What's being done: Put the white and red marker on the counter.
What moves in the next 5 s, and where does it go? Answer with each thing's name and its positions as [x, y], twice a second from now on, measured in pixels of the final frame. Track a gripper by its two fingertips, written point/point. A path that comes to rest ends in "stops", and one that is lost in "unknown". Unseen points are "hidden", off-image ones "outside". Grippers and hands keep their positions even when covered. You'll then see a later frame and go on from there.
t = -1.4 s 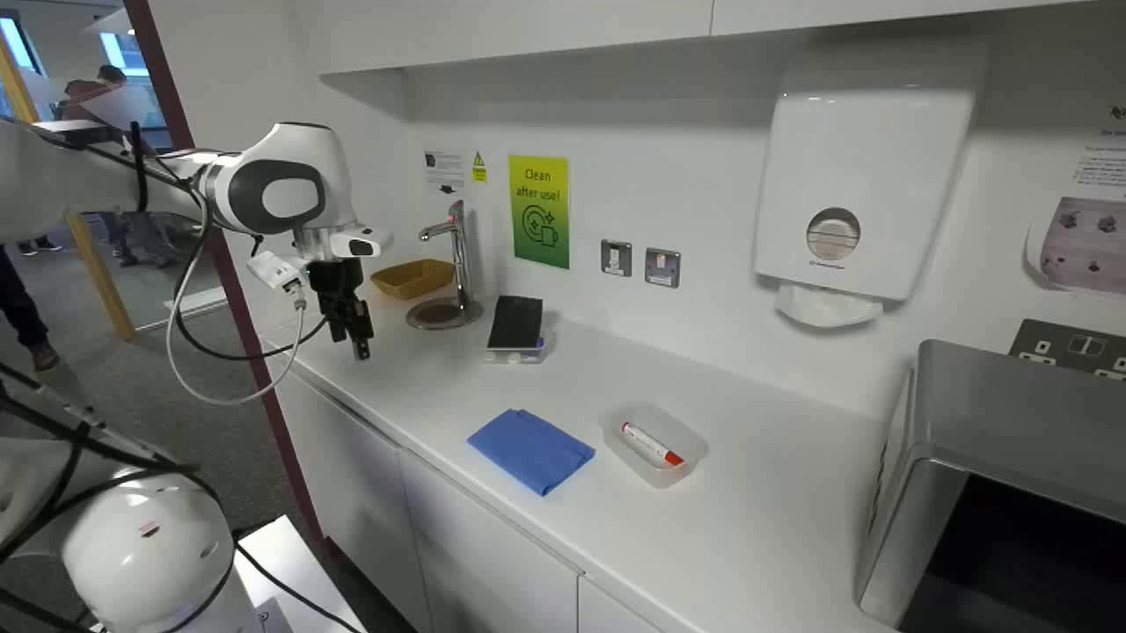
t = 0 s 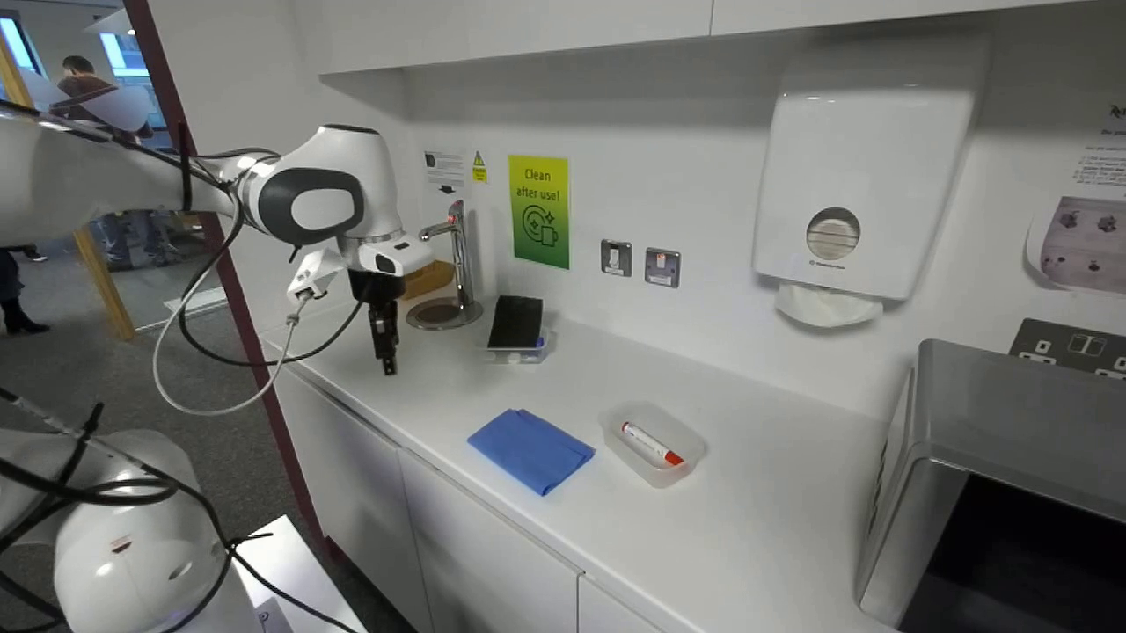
gripper: [393, 374]/[393, 346] [454, 401]/[468, 363] [487, 418]/[512, 376] [487, 418]/[513, 377] [521, 426]/[562, 391] [581, 433]/[630, 405] [621, 427]/[668, 402] [630, 427]/[675, 404] [630, 429]/[675, 406] [632, 441]/[677, 418] [638, 428]/[678, 406]

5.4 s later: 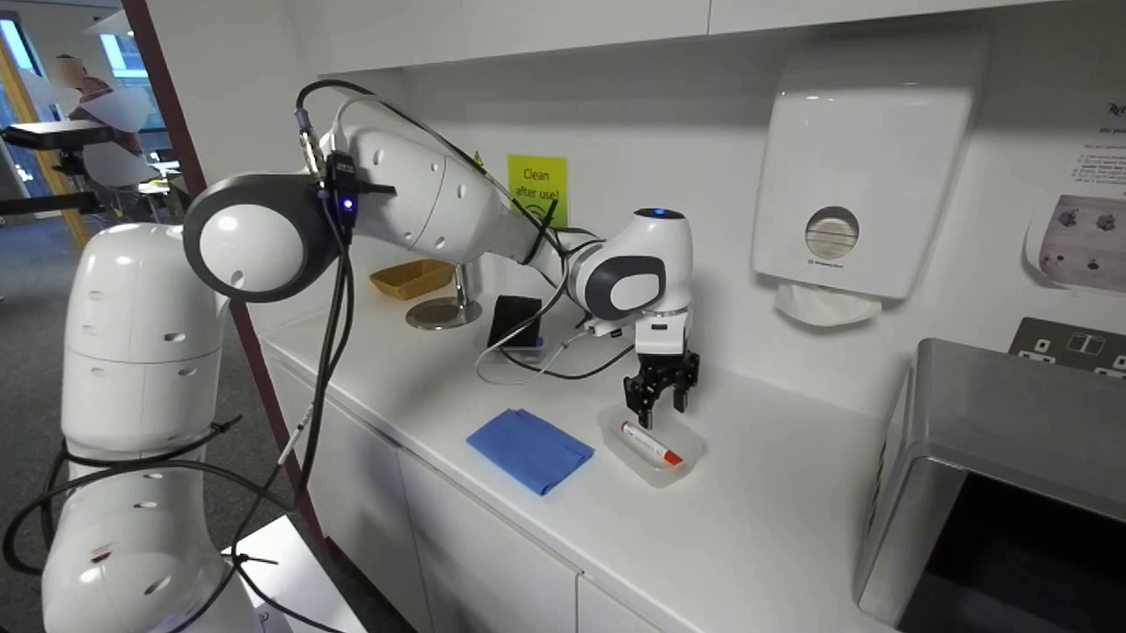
white and red marker: [651, 445] [651, 445] [653, 441] [655, 435] [652, 437] [651, 439] [650, 440] [655, 438] [668, 416] [668, 380] [645, 343]
gripper: [648, 427]/[679, 410] [657, 423]/[666, 418] [641, 428]/[660, 418] [638, 431]/[654, 422] [637, 434]/[654, 424] [635, 440]/[652, 431] [634, 444]/[651, 435] [640, 442]/[648, 438] [654, 412]/[662, 407] [652, 381]/[660, 376] [631, 342]/[637, 337]

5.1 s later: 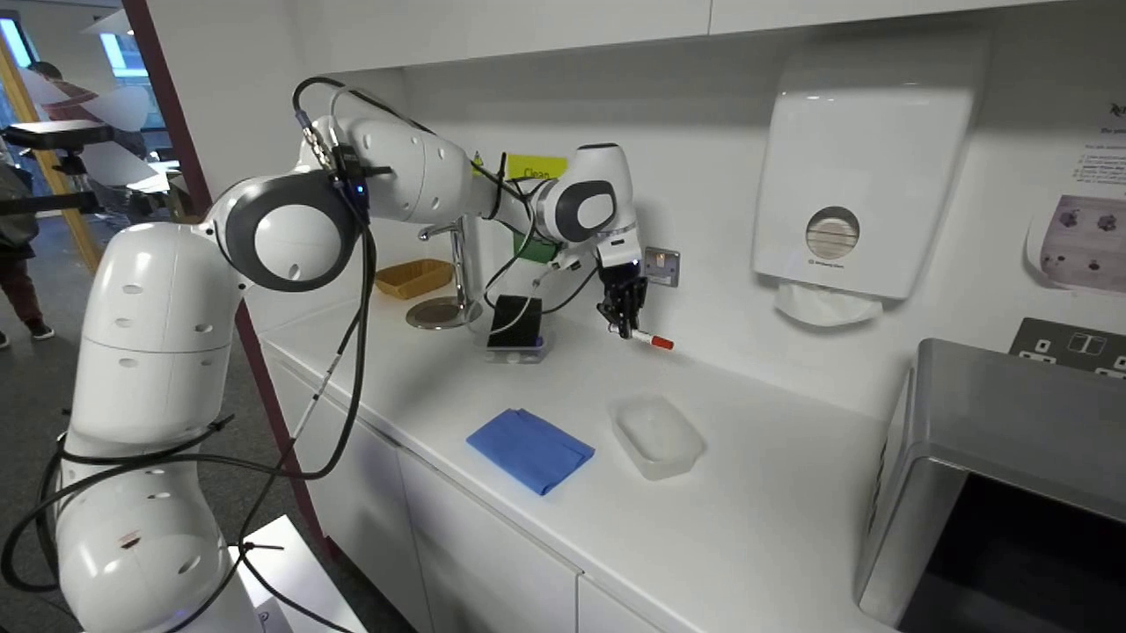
white and red marker: [642, 338] [612, 336] [604, 349] [602, 362] [597, 371] [585, 373] [576, 379] [573, 386] [573, 391] [572, 396] [571, 401]
gripper: [628, 339]/[633, 333] [599, 338]/[604, 334] [589, 351]/[595, 348] [587, 363]/[591, 360] [585, 375]/[590, 370] [572, 374]/[578, 369] [563, 381]/[569, 376] [557, 384]/[563, 380] [558, 388]/[563, 384] [557, 397]/[563, 393] [556, 401]/[562, 397]

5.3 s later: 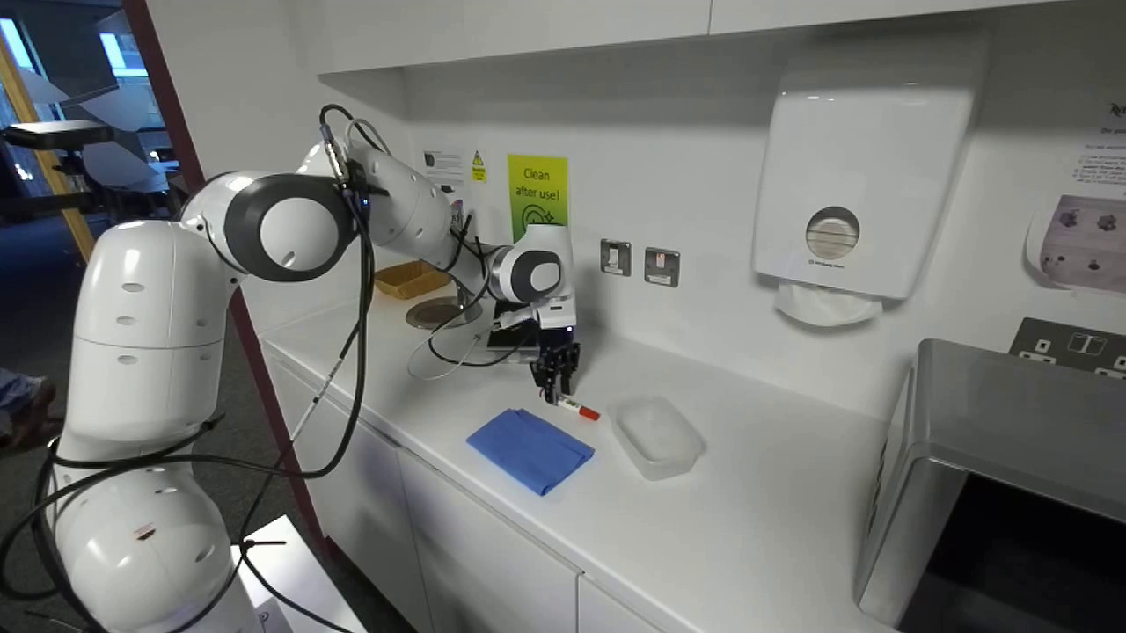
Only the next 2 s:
gripper: [553, 403]/[566, 394] [548, 401]/[571, 385] [552, 363]/[577, 343] [516, 337]/[542, 317] [488, 339]/[516, 319]

